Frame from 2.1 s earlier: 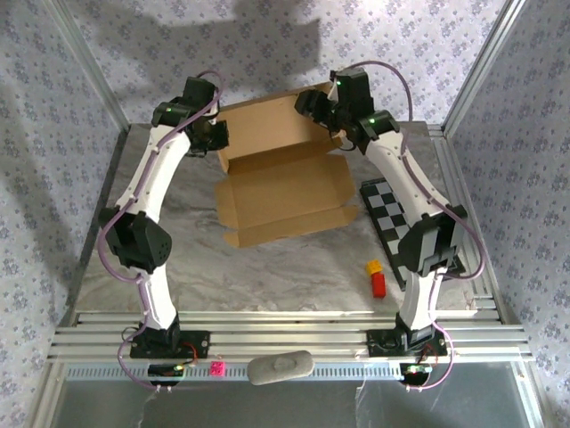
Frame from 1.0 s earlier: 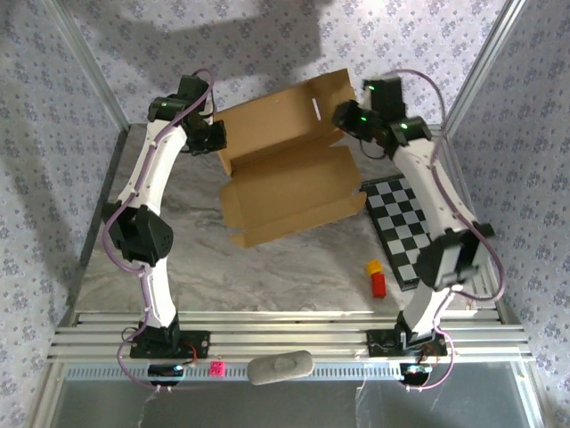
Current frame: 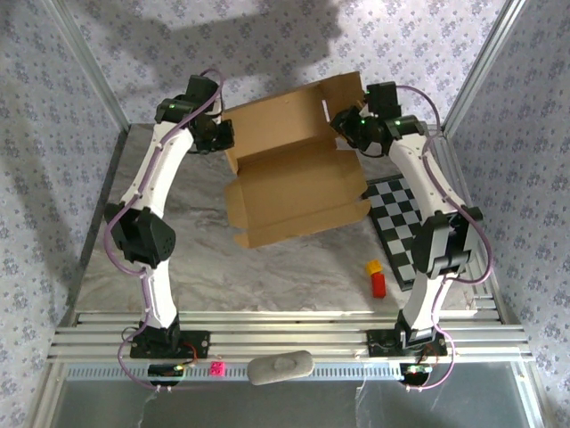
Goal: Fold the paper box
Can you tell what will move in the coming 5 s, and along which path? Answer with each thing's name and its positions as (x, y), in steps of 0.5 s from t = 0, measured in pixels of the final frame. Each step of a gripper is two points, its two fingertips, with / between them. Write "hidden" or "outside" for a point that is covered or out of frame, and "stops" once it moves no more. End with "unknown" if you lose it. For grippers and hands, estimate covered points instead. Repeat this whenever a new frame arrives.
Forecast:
robot's right gripper: (333, 126)/(340, 133) (326, 134)/(328, 136) (318, 141)/(320, 142) (380, 87)/(393, 95) (363, 107)/(377, 106) (347, 116)/(360, 112) (347, 118)/(348, 118) (328, 121)/(350, 114) (371, 95)/(381, 97) (359, 105)/(361, 111) (341, 103)/(343, 107)

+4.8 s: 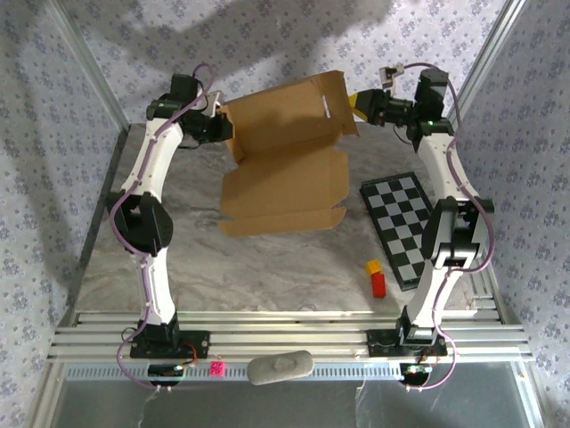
brown cardboard box: (286, 154) (282, 159) (283, 161) (285, 163) (288, 166) (291, 168) (295, 169) (301, 165) stops
robot's left gripper: (231, 135)/(232, 135) (231, 135)/(232, 135) (234, 136)/(235, 136) (236, 137)/(237, 137) (238, 138)/(239, 138) (239, 141)/(240, 141) (243, 140)/(244, 140) (244, 139)/(245, 139) (247, 138)/(249, 137) (243, 141)/(245, 141) (242, 141)/(243, 141)
robot's right gripper: (346, 101)/(348, 106) (332, 107)/(335, 111) (326, 108)/(330, 110) (319, 113)/(328, 112) (318, 124)/(333, 119) (331, 122)/(334, 121) (336, 120)/(342, 118) (343, 112)/(343, 111) (351, 109)/(352, 109) (332, 110)/(354, 105) (351, 89)/(376, 92)

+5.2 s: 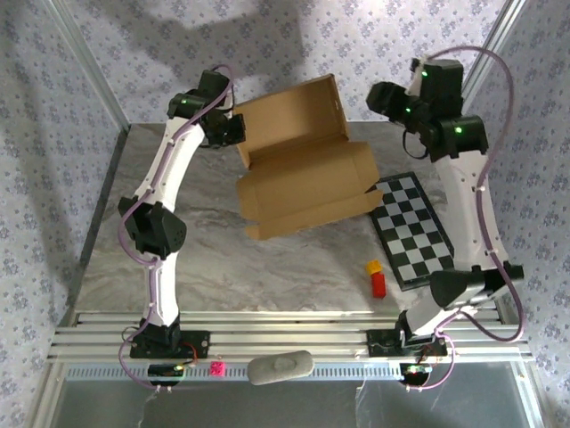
brown cardboard box: (302, 161) (288, 154) (283, 148) (282, 145) (282, 154) (287, 172) (294, 187) (296, 199) stops
robot's left gripper: (238, 140)/(240, 140) (223, 152)/(224, 151) (220, 158)/(221, 157) (223, 166)/(224, 166) (224, 186)/(233, 174) (222, 178)/(231, 163) (228, 147)/(240, 144) (234, 152)/(248, 159) (247, 152)/(258, 164) (254, 154)/(263, 167) (264, 158)/(265, 158)
robot's right gripper: (373, 95)/(394, 104) (368, 153)/(384, 170) (322, 172)/(338, 187) (309, 162)/(319, 169) (314, 163)/(315, 163) (323, 167)/(324, 167) (320, 171)/(321, 171) (317, 174)/(317, 173) (312, 179)/(313, 178) stops

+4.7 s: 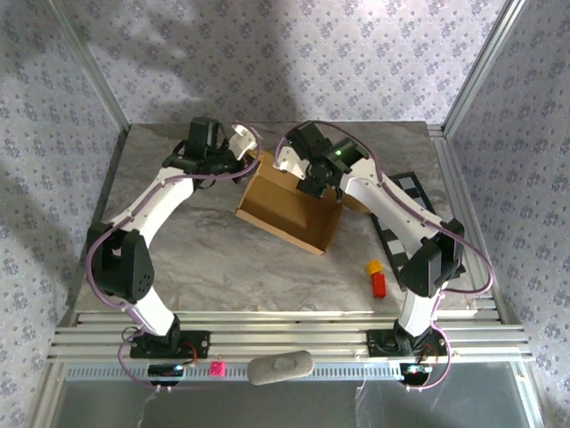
robot's left gripper: (258, 158)/(260, 161) (265, 153)/(266, 153) (257, 166)/(257, 166) (254, 162)/(255, 162) (251, 159)/(251, 159) (251, 159)/(251, 159) (241, 167)/(241, 167) (222, 177)/(241, 176) (211, 189)/(228, 183) (224, 224)/(240, 216) (234, 207)/(250, 198)
robot's right gripper: (311, 179)/(311, 178) (312, 174)/(313, 173) (312, 175)/(325, 166) (382, 161)/(395, 175) (364, 170)/(371, 189) (367, 182)/(373, 198) (362, 216)/(365, 221) (351, 221)/(354, 226) (360, 206)/(365, 213) (357, 202)/(363, 211) (349, 191)/(355, 201)

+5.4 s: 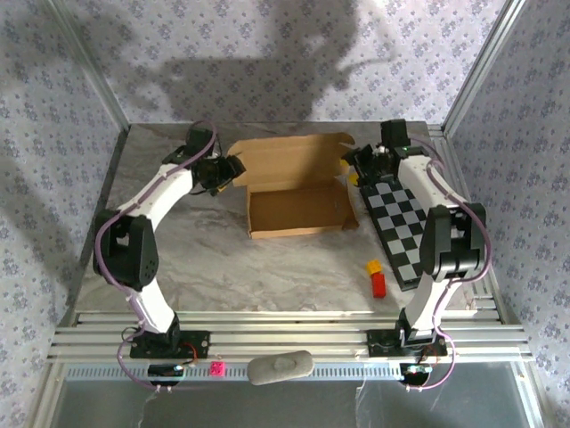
brown cardboard box: (295, 185) (293, 181) (293, 180) (289, 169) (282, 157) (273, 143) (265, 131) (265, 132) (265, 132) (264, 129) (267, 133)
robot's left gripper: (226, 185)/(242, 173) (225, 214)/(244, 205) (241, 212)/(254, 209) (249, 213)/(250, 213) (233, 187)/(234, 187) stops
robot's right gripper: (342, 164)/(348, 177) (329, 155)/(334, 168) (329, 153)/(334, 167) (331, 149)/(338, 164) (368, 141)/(375, 158) (345, 143)/(349, 155) (339, 129)/(342, 140) (333, 128)/(337, 144) (344, 131)/(349, 146) (324, 128)/(332, 140) (318, 146)/(329, 153)

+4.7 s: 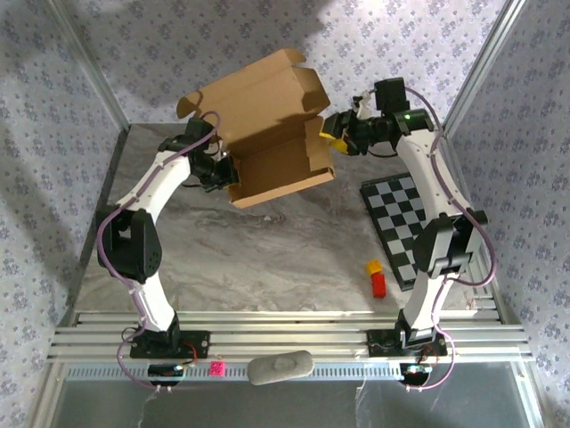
brown cardboard box: (264, 128) (270, 137) (278, 141) (283, 142) (288, 143) (291, 135) (289, 130) stops
robot's right gripper: (320, 133)/(330, 144) (317, 156)/(330, 160) (330, 171)/(331, 170) (334, 170)/(335, 170) (339, 171)/(340, 170) (335, 169)/(345, 168) (334, 162)/(349, 161) (342, 154)/(343, 154) (337, 154)/(347, 152) (333, 161)/(347, 162) (343, 167)/(343, 167)

